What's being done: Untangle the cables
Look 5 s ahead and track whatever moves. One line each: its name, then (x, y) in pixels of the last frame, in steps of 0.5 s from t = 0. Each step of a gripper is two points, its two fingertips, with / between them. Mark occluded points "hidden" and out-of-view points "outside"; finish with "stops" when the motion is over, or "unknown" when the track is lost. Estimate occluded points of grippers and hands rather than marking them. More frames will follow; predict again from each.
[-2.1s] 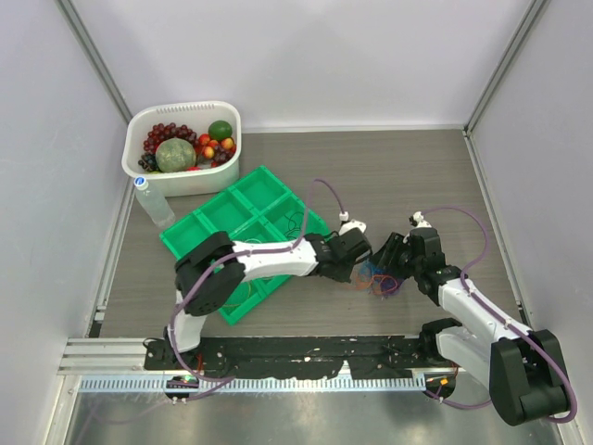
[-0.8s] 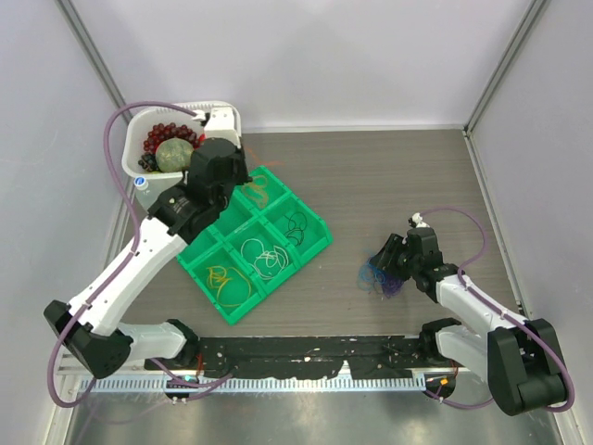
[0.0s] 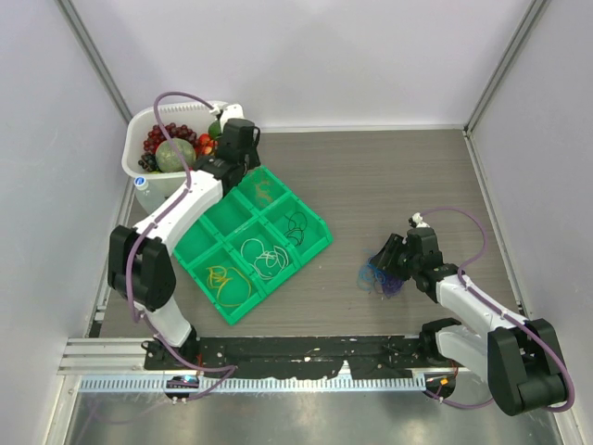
blue cable: (371, 275) (371, 275) (371, 275) (373, 275) (373, 275) (371, 273) (370, 273) (367, 273) (354, 253) (304, 231) (223, 214)
blue cable: (375, 274) (375, 274) (375, 274) (380, 273) (381, 273) (380, 270) (380, 270) (380, 270) (382, 267) (384, 264) (388, 262)
robot's left gripper: (240, 157)/(251, 154) (285, 194)/(300, 193) (344, 253)/(355, 256) (358, 269)/(373, 272) (358, 265)/(374, 267) (353, 257)/(365, 260) (363, 245)/(378, 253) (357, 258)/(362, 261) (338, 237)/(338, 237) (248, 163)/(248, 163) (166, 145)/(166, 145)
robot's right gripper: (372, 261)/(384, 266) (373, 261)/(383, 266) (374, 254)/(386, 259) (386, 261)/(396, 268) (385, 260)/(396, 267) (384, 260)/(394, 267) (383, 261)/(393, 267) (383, 261)/(394, 267) (384, 261)/(395, 267) (388, 257)/(399, 264) (390, 256)/(401, 263)

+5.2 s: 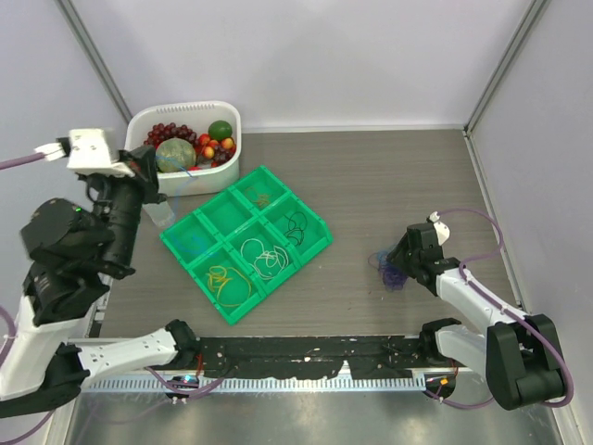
blue cable: (183, 206) hidden (223, 216) (225, 218) (227, 221) (228, 222) (228, 222) (228, 222) (228, 222) hidden (228, 222)
purple cable: (391, 273) (391, 273) (391, 273) (391, 273) (391, 273) (389, 275) (383, 274) (375, 268) (371, 263) (369, 252) (371, 252)
blue cable: (389, 261) (389, 261) (389, 261) (389, 261) (389, 261) (386, 263) (378, 264) (368, 259) (364, 254) (365, 244) (368, 245)
purple cable bundle: (393, 275) (393, 275) (393, 275) (393, 275) (393, 275) (391, 277) (386, 276) (378, 269) (373, 264) (371, 253) (372, 253)
robot's left gripper: (159, 144)/(159, 144) (182, 141)/(182, 141) (199, 165)/(199, 165) (208, 164)/(208, 164) (218, 196)/(218, 196) (219, 206)/(219, 206) (217, 210)/(221, 209) (229, 205)/(253, 199) (264, 197)/(288, 188) (315, 227)/(336, 229) (342, 240)/(358, 252)
robot's right gripper: (390, 256)/(401, 263) (391, 257)/(401, 264) (390, 257)/(401, 264) (390, 257)/(401, 264) (390, 257)/(401, 264) (385, 258)/(396, 265) (375, 258)/(385, 264) (361, 250)/(372, 255) (353, 237)/(365, 242) (370, 234)/(383, 240) (378, 240)/(391, 246)

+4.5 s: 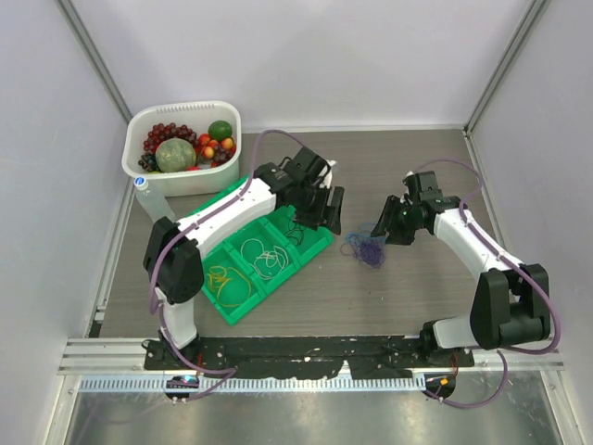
purple cable: (369, 251) (371, 252) (371, 253) (371, 253) (366, 260) (364, 255) (364, 248) (362, 251) (359, 254) (358, 234) (358, 199)
blue cable: (365, 243) (368, 245) (369, 248) (369, 248) (359, 258) (360, 255) (364, 247) (360, 248) (355, 250) (357, 253) (364, 257)
purple cable bundle: (371, 252) (372, 253) (372, 255) (372, 254) (367, 261) (365, 259) (364, 254) (362, 256) (359, 258) (361, 257) (366, 255)
robot's left gripper: (318, 228)/(339, 232) (344, 241)/(359, 252) (352, 244)/(364, 252) (357, 256)/(359, 257) (366, 253)/(366, 253) (375, 228)/(375, 228) (373, 220)/(373, 220) (370, 223)/(370, 223) (377, 226)/(377, 226) (372, 216)/(373, 216) (360, 127)/(360, 127)
robot's right gripper: (372, 235)/(385, 241) (377, 241)/(390, 247) (376, 244)/(390, 251) (376, 245)/(389, 252) (359, 252)/(371, 259) (380, 258)/(381, 259) (380, 225)/(399, 236) (369, 233)/(383, 239) (362, 241)/(375, 245) (369, 241)/(369, 241) (389, 266)/(393, 268)

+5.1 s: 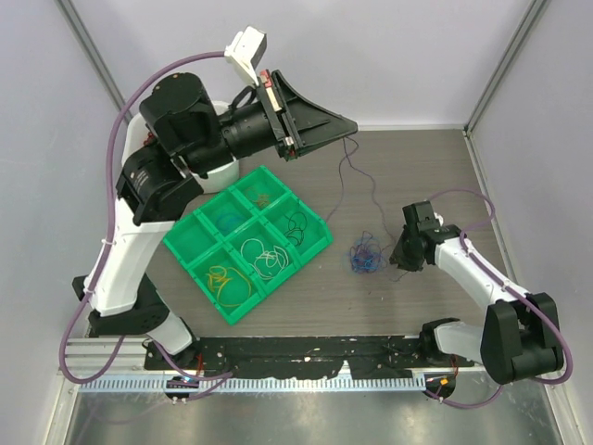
purple cable: (358, 191) (338, 186) (312, 166) (297, 170) (287, 192) (276, 197) (234, 173) (74, 135) hidden (191, 236) (192, 235)
blue cable: (365, 258) (355, 259) (353, 262) (373, 263) (390, 254) (389, 253) (393, 252) (398, 252) (395, 248) stops
purple cable bundle: (367, 255) (360, 257) (363, 257) (381, 250) (394, 245) (394, 243) (397, 242) stops
robot's left gripper: (357, 124)/(357, 124) (333, 124)/(333, 124) (292, 95)/(292, 95) (232, 80)/(232, 80) (197, 83)/(197, 83) (143, 91)/(143, 91) (111, 54)/(111, 54) (34, 44)/(34, 44) (184, 78)/(185, 78) (161, 80)/(161, 79) (150, 85)/(150, 85)
robot's right gripper: (392, 263)/(398, 266) (378, 228)/(398, 237) (333, 257)/(345, 262) (383, 255)/(396, 262) (402, 259)/(423, 271) (404, 256)/(423, 266) (409, 256)/(427, 266) (416, 250)/(434, 260) (402, 243)/(419, 253) (393, 243)/(410, 252) (391, 245)/(407, 253)

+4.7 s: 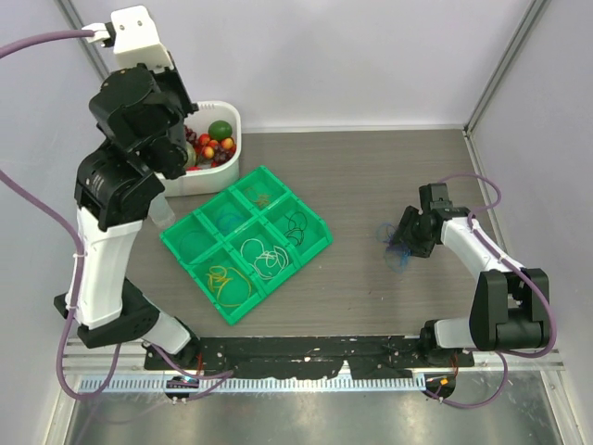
robot's left gripper: (165, 72)/(166, 72) (147, 96)/(147, 96) (166, 141)/(166, 141) (185, 204)/(185, 204) (207, 216)/(207, 216) (202, 238)/(204, 237) (193, 243)/(212, 225) (203, 238)/(216, 225) (186, 235)/(203, 217) (195, 232)/(201, 224) (195, 252)/(195, 252)
robot's right gripper: (392, 244)/(409, 253) (391, 245)/(407, 253) (390, 246)/(407, 254) (389, 247)/(405, 255) (388, 249)/(404, 257) (382, 250)/(398, 258) (375, 254)/(392, 260) stops

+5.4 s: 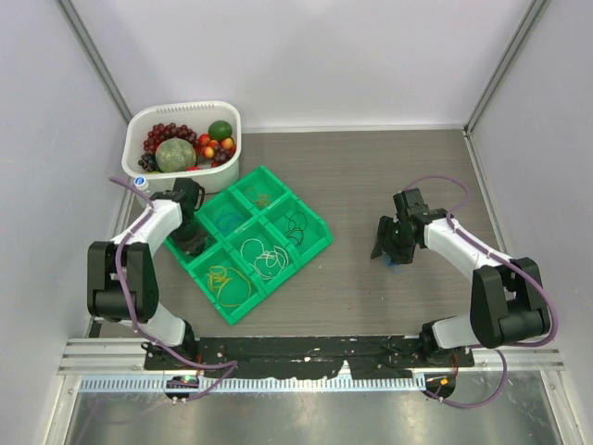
blue cable: (392, 250) (392, 252) (385, 260) (372, 276) (371, 275) (375, 268) (372, 269) (372, 269) (367, 268) (356, 244) (342, 210)
robot's left gripper: (197, 256)/(198, 256) (186, 245)/(205, 229) (219, 245)/(237, 230) (280, 272)/(299, 267) (323, 279)/(341, 278) (347, 274)/(360, 274) (345, 271)/(352, 271) (347, 272)/(357, 272) (351, 268)/(352, 268) (352, 261)/(352, 261) (319, 180)/(319, 180)
robot's right gripper: (372, 257)/(389, 262) (371, 258)/(388, 262) (362, 263)/(379, 266) (338, 291)/(354, 291) (359, 269)/(378, 274) (386, 262)/(401, 268) (376, 265)/(390, 271) (373, 270)/(386, 275) (366, 274)/(375, 278) (367, 278)/(376, 282) (380, 271)/(389, 276)

